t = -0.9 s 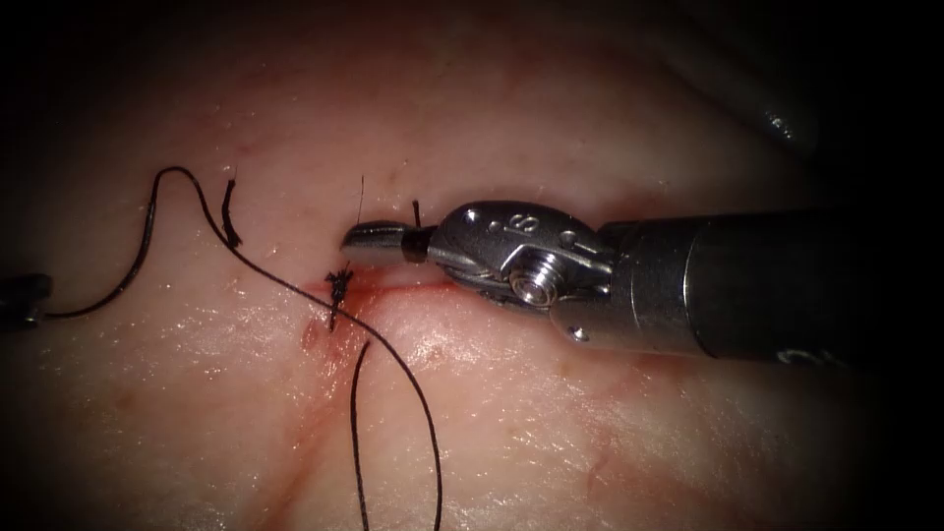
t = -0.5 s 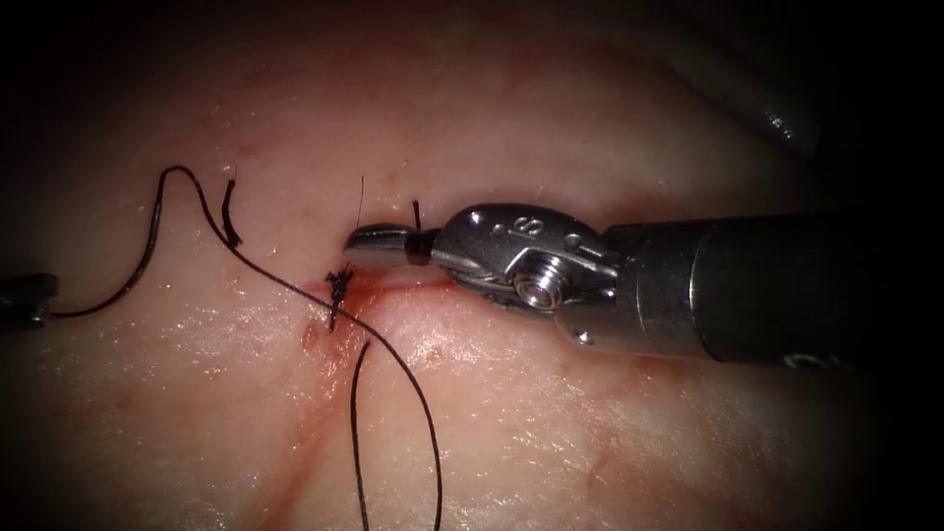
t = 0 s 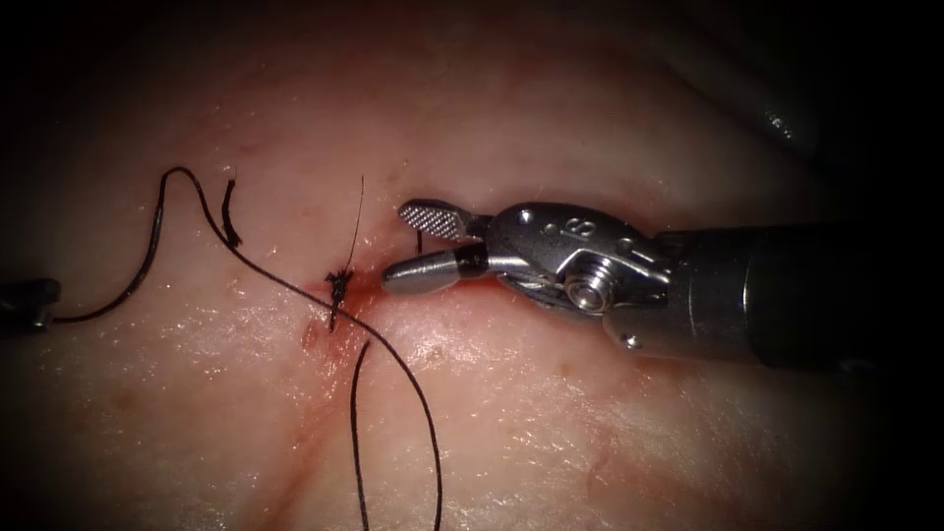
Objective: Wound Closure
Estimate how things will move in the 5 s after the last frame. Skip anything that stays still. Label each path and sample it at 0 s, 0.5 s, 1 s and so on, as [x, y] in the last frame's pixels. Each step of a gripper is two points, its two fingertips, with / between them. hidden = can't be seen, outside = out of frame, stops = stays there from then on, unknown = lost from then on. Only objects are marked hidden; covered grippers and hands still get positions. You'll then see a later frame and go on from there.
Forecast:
curved suture needle: [122, 277] [124, 286] [123, 286] [123, 286] [125, 287] [128, 288] [130, 289] [131, 288] [135, 286] [132, 278] [106, 205]
black suture thread: [364, 329] [364, 329] [364, 329] [364, 329] [365, 327] [365, 326] [366, 324] [365, 324] [364, 324] [363, 322] [358, 303]
left gripper: [61, 289]/[52, 320] [61, 301]/[52, 332] [58, 301]/[49, 332] [57, 301]/[48, 332] [61, 303]/[51, 335] [65, 305]/[54, 337] [68, 307]/[56, 339] [68, 306]/[57, 338] [74, 308]/[61, 339] [61, 301]/[49, 336] [40, 229]/[30, 263]
right gripper: [400, 211]/[381, 280] [428, 195]/[410, 258] [410, 208]/[400, 241] [399, 213]/[396, 221] [418, 185]/[415, 193] [438, 157]/[433, 164] [454, 128]/[450, 136] [472, 98]/[438, 133] [512, 102]/[473, 152] [529, 142]/[492, 199] [531, 159]/[495, 219]

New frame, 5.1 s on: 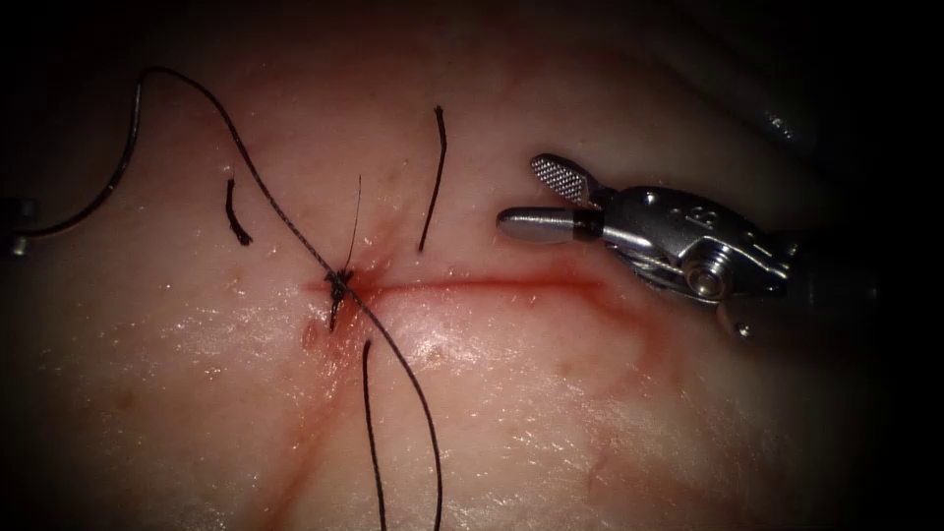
curved suture needle: [100, 187] [91, 71] hidden [130, 81] [143, 99] [137, 97] [139, 112] [153, 146] [151, 195] [129, 286] [121, 322]
black suture thread: [357, 298] [351, 280] [316, 289] [320, 289] [331, 287] [330, 286] [326, 286] [323, 286] [319, 283] stops
left gripper: [35, 211]/[27, 245] [65, 100]/[61, 127] outside [130, 115]/[130, 143] [164, 147]/[153, 171] [171, 156]/[161, 181] [176, 173]/[168, 200] [191, 207]/[180, 233] [167, 200]/[148, 249] [86, 166]/[75, 231] [86, 158]/[74, 237]
right gripper: [531, 161]/[496, 221] [540, 162]/[504, 224] [547, 173]/[513, 235] [543, 171]/[507, 233] [542, 185]/[508, 247] [542, 191]/[509, 254] [541, 196]/[507, 260] [538, 202]/[504, 267] [539, 206]/[505, 270] [534, 203]/[500, 267] [529, 197]/[496, 261]

